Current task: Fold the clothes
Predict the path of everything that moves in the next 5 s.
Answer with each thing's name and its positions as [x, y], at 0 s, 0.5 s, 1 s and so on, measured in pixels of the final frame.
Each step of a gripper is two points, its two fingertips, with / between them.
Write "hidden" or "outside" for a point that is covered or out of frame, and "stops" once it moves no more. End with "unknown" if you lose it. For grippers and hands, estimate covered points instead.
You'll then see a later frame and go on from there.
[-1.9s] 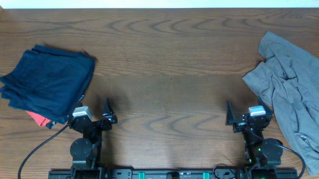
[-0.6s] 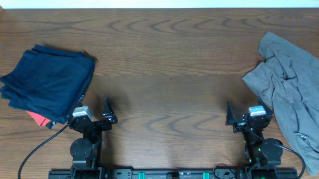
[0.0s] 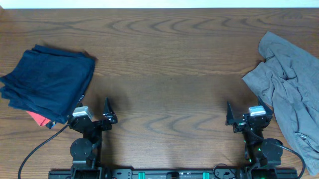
grey shorts: [298, 92] [298, 92] [298, 92] [298, 92] [298, 92] [298, 92] [298, 92] [292, 87] [266, 70] [260, 67] [260, 67]
robot's left gripper: [82, 104]/[107, 99] [82, 104]/[107, 99] [82, 104]/[107, 99] [86, 103]/[111, 100] [84, 104]/[110, 100] [86, 103]/[112, 97] [87, 103]/[112, 98] [86, 99]/[112, 94] [86, 95]/[111, 90] [86, 96]/[111, 89] [91, 98]/[114, 89]
robot's right gripper: [228, 102]/[256, 97] [228, 102]/[256, 97] [228, 102]/[256, 97] [227, 102]/[253, 98] [232, 94]/[260, 94] [242, 76]/[263, 78] [249, 81]/[266, 84] [241, 65]/[241, 65] [211, 28]/[232, 30] [243, 77]/[263, 84] [210, 90]/[231, 90]

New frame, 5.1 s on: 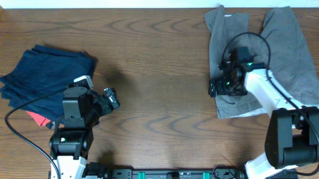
grey shorts: [260, 67] [242, 64] [207, 70] [207, 70] [207, 70] [207, 70] [205, 68] [194, 65] [182, 62] [179, 63] [173, 66]
robot's left gripper: [91, 98]/[114, 90] [91, 98]/[114, 89] [97, 94]/[119, 87] [130, 89]/[149, 85] [142, 74]/[142, 74] [125, 67]/[141, 63] [144, 80]/[150, 80] [112, 35]/[126, 31] [126, 92]/[148, 86] [154, 113]/[170, 108] [133, 114]/[135, 113]
robot's right gripper: [210, 93]/[229, 92] [169, 73]/[174, 71] [202, 77]/[225, 79] [243, 89]/[268, 98] [243, 89]/[268, 98] [242, 88]/[267, 98] [242, 88]/[267, 98] [242, 88]/[267, 98] [242, 88]/[267, 97] [242, 88]/[267, 98] [240, 91]/[264, 102]

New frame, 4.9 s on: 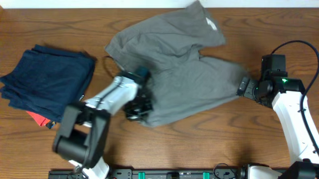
grey shorts: [174, 66] [171, 67] [169, 68] [169, 68] [171, 71] [177, 85] [170, 97] stops
robot's left gripper: [144, 120]/[145, 120] [117, 122]/[137, 110] [130, 131]/[147, 116] [134, 119]/[137, 116] [131, 115]/[132, 115] [122, 116]/[122, 116] [113, 100]/[114, 100] [116, 100]/[117, 99] stops
robot's right gripper: [242, 90]/[266, 101] [226, 102]/[246, 115] [224, 96]/[240, 108] [232, 104]/[232, 104] [246, 100]/[246, 100] [265, 89]/[265, 89] [248, 53]/[248, 53] [218, 82]/[229, 85] [213, 86]/[224, 91] [216, 84]/[221, 86] [213, 86]/[220, 86]

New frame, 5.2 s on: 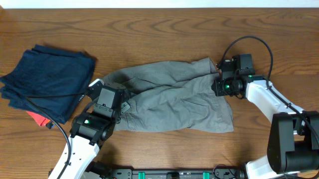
grey shorts: [168, 97] [168, 97] [171, 87] [170, 85] [167, 86] [167, 86] [167, 86] [179, 88] [179, 88] [178, 87] [177, 85]
robot's left gripper: [116, 100]/[117, 100] [116, 100]/[117, 100] [113, 99]/[113, 99] [108, 98]/[109, 98] [99, 96]/[103, 90] [101, 85]/[110, 77] [121, 88]/[129, 83] [124, 88]/[138, 83] [105, 93]/[127, 85] [125, 89]/[127, 88] [123, 67]/[125, 66]
robot's right gripper: [213, 87]/[215, 87] [214, 88]/[214, 88] [232, 57]/[232, 57] [216, 43]/[216, 43] [195, 48]/[198, 48] [200, 47]/[205, 46] [200, 82]/[203, 82] [214, 87]/[219, 88] [217, 66]/[228, 67] [216, 72]/[226, 73] [216, 72]/[226, 73]

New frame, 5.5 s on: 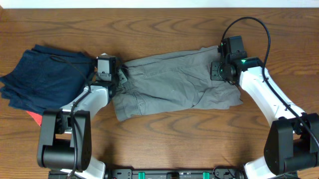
grey shorts: [176, 84] [176, 84] [177, 83] [183, 82] [181, 84] [169, 85] [164, 88] [163, 89] [163, 89] [165, 88] [162, 87]
robot's left gripper: [111, 77]/[121, 72] [107, 82]/[126, 72] [106, 94]/[125, 83] [128, 90]/[133, 86] [129, 91]/[130, 91] [122, 76]/[122, 75] [103, 92]/[121, 82] [96, 107]/[117, 96] [102, 109]/[122, 98] [111, 96]/[118, 93] [114, 104]/[115, 104]
robot's right gripper: [213, 72]/[222, 73] [208, 80]/[217, 80] [208, 80]/[217, 80] [208, 77]/[218, 77] [195, 82]/[204, 81] [169, 101]/[176, 98] [174, 96]/[182, 94] [175, 95]/[183, 93] [175, 96]/[183, 93] [176, 96]/[185, 93] [178, 95]/[186, 93]

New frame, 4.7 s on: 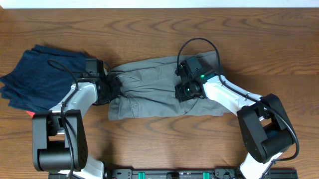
grey shorts: [166, 87] [159, 87] [157, 88] [158, 90] [166, 89] [172, 88] [175, 89] [177, 89] [182, 90] [190, 92] [194, 92]
robot's left gripper: [116, 95]/[116, 95] [109, 89]/[109, 89] [123, 84]/[124, 84] [119, 82]/[120, 82] [132, 70]/[133, 70] [168, 78]/[175, 77] [153, 55]/[167, 52] [146, 66]/[159, 63] [149, 81]/[159, 79] [151, 101]/[160, 100] [149, 78]/[166, 77]
robot's right gripper: [177, 95]/[185, 93] [171, 96]/[179, 94] [140, 99]/[148, 95] [173, 81]/[182, 79] [192, 95]/[200, 94] [189, 96]/[198, 95] [208, 76]/[219, 76] [181, 100]/[189, 97] [212, 103]/[217, 103] [220, 88]/[230, 89] [224, 62]/[243, 64]

